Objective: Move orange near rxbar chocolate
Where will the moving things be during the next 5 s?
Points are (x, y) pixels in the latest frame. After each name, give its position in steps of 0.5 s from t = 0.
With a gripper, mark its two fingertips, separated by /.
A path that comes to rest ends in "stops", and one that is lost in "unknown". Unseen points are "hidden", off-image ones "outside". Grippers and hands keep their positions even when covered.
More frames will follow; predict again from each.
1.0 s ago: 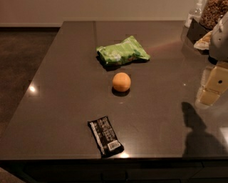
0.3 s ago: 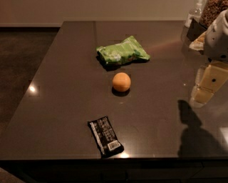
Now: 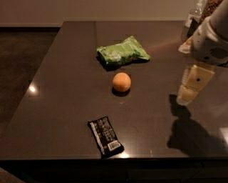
orange: (121, 82) (121, 82) (121, 82) (121, 82) (121, 82) (122, 84) (124, 84) (129, 89) (130, 99) (128, 110) (126, 118)
robot gripper: (182, 103)/(180, 49) (159, 101)/(159, 55) (137, 102)/(137, 59) (129, 101)/(129, 63) (121, 100)/(120, 66) (121, 93)/(119, 75) (124, 93)/(120, 74) (130, 99)/(123, 79) (133, 110)/(123, 88) (131, 121)/(119, 99) (129, 129)/(118, 107)

